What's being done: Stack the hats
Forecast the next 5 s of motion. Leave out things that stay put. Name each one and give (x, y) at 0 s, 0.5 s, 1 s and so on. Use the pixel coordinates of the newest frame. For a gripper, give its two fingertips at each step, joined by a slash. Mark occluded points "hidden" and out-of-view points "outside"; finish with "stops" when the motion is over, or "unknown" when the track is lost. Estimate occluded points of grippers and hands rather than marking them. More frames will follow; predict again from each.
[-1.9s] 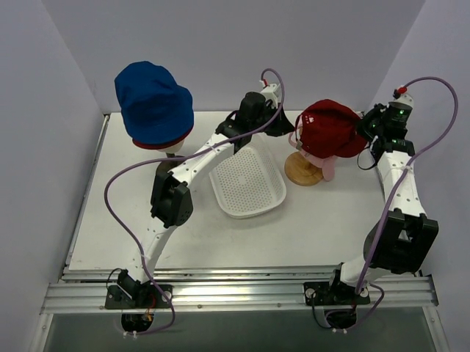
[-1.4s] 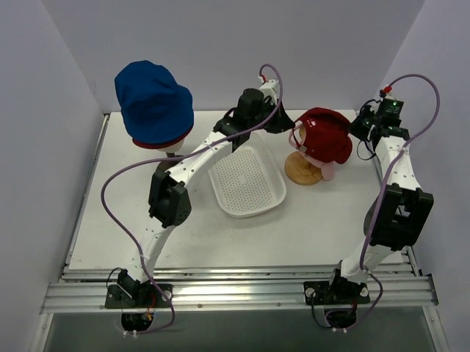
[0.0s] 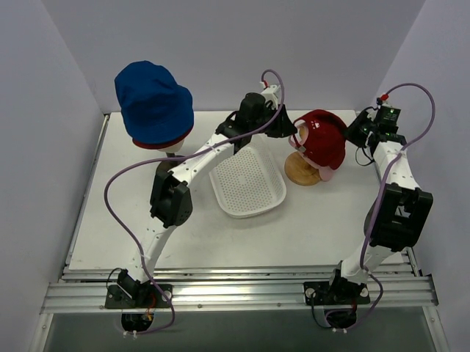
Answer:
red baseball cap: (322, 138) (322, 143) (322, 143) (322, 144) (321, 144) (321, 144) (320, 145) stops
robot's left gripper: (292, 130)/(296, 130) (288, 135)/(293, 136) (286, 138)/(292, 139) (285, 135)/(293, 135) (285, 134)/(292, 135) (287, 134)/(294, 135) (292, 134)/(292, 134) (291, 132)/(294, 133) stops
robot's right gripper: (341, 134)/(345, 136) (340, 138)/(347, 143) (343, 138)/(352, 145) (348, 120)/(357, 126) (342, 129)/(351, 136) (345, 130)/(354, 136) (331, 139)/(338, 143) (333, 140)/(336, 142) (334, 140)/(336, 141) (334, 139)/(336, 140) (326, 144)/(328, 146)

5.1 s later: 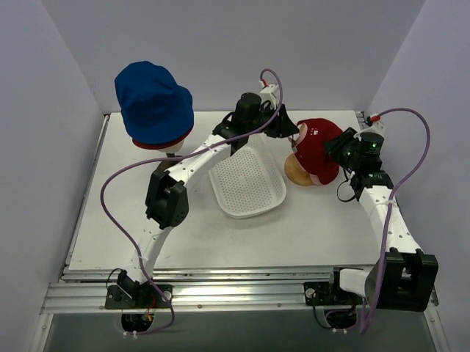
robot's left gripper: (292, 129)/(298, 130) (291, 132)/(298, 133) (291, 135)/(297, 136) (295, 135)/(295, 135) (296, 133)/(296, 133) (298, 133)/(298, 133) (298, 134)/(298, 134) stops
robot's right gripper: (325, 143)/(330, 146) (326, 150)/(332, 154) (313, 175)/(318, 181) (312, 175)/(317, 181) (311, 179)/(312, 180) (308, 178)/(309, 179) (313, 180)/(314, 182) (309, 184)/(310, 186) (306, 189)/(307, 191) (311, 177)/(312, 179) (319, 180)/(320, 182)

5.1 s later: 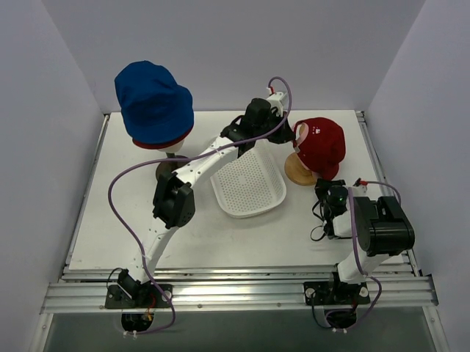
robot's left gripper: (294, 136)/(294, 136) (294, 125)/(294, 125) (293, 130)/(293, 130) (292, 135)/(292, 135) (292, 135)/(292, 135) (292, 134)/(292, 134) (292, 134)/(292, 134) (293, 134)/(293, 134) (294, 134)/(294, 134) (295, 130)/(295, 130) (292, 128)/(293, 128)
robot's right gripper: (320, 179)/(321, 181) (323, 179)/(324, 181) (331, 159)/(335, 164) (332, 132)/(339, 139) (334, 132)/(341, 138) (334, 131)/(340, 135) (336, 132)/(342, 137) (339, 132)/(341, 134) (341, 133)/(343, 135) (337, 137)/(339, 139) (331, 138)/(334, 141)

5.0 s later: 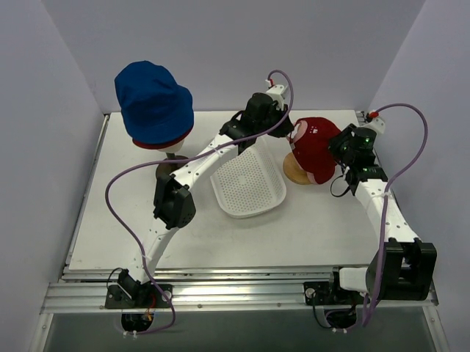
robot's left gripper: (291, 127)/(293, 128) (287, 128)/(295, 130) (286, 130)/(294, 133) (286, 134)/(294, 136) (285, 133)/(292, 135) (283, 132)/(291, 134) (274, 134)/(290, 137) (270, 134)/(286, 142) (287, 167)/(303, 177) (295, 164)/(312, 172) (302, 159)/(312, 164)
robot's right gripper: (330, 139)/(334, 142) (327, 138)/(334, 143) (326, 142)/(335, 148) (329, 141)/(338, 147) (333, 148)/(343, 155) (324, 156)/(334, 163) (323, 155)/(332, 161) (329, 147)/(338, 153) (338, 135)/(348, 142) (343, 137)/(352, 144) (345, 137)/(354, 144)

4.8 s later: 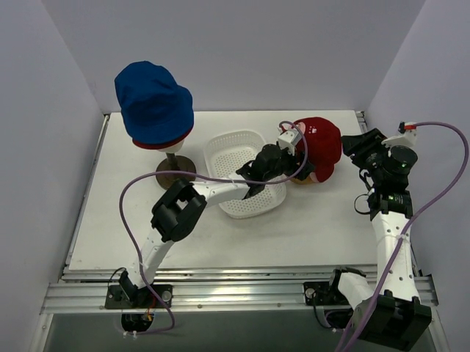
robot's left gripper: (300, 159)/(314, 166) (299, 158)/(306, 161) (291, 155)/(299, 157) (286, 153)/(296, 155) (283, 149)/(295, 151) (283, 153)/(296, 157) (289, 156)/(292, 157) (291, 157)/(293, 158) (286, 157)/(295, 160) (279, 129)/(291, 131) (279, 130)/(291, 132)
robot's right gripper: (344, 137)/(353, 144) (344, 140)/(353, 147) (348, 155)/(356, 161) (357, 165)/(360, 170) (355, 154)/(357, 158) (343, 152)/(345, 155) (335, 156)/(336, 158) (332, 162)/(333, 164) stops

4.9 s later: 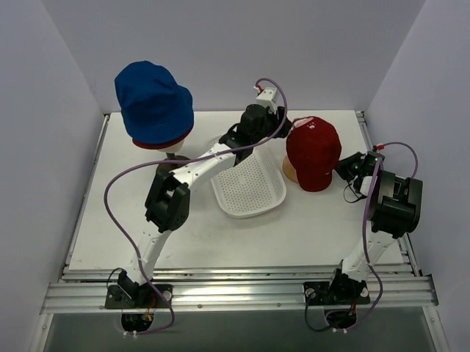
red baseball cap: (314, 153) (313, 153) (312, 153) (312, 153) (312, 153) (311, 153) (312, 150) (312, 147) (312, 144) stops
pink baseball cap: (314, 151) (312, 151) (312, 151) (311, 151) (311, 151) (311, 151) (311, 149) (311, 146) (311, 144) stops
robot's left gripper: (280, 122)/(292, 124) (281, 131)/(292, 133) (272, 129)/(288, 133) (261, 122)/(280, 128) (233, 142)/(255, 149) (218, 172)/(243, 183) (208, 171)/(234, 181) (206, 170)/(232, 180) (207, 171)/(233, 181) (220, 164)/(245, 178) (212, 178)/(235, 191)
robot's right gripper: (333, 163)/(334, 165) (334, 163)/(336, 165) (339, 161)/(340, 164) (343, 135)/(353, 146) (313, 129)/(331, 144) (310, 128)/(330, 140) (310, 129)/(330, 135) (306, 126)/(328, 128) (310, 127)/(335, 131) (295, 134)/(324, 143) (277, 173)/(304, 176)

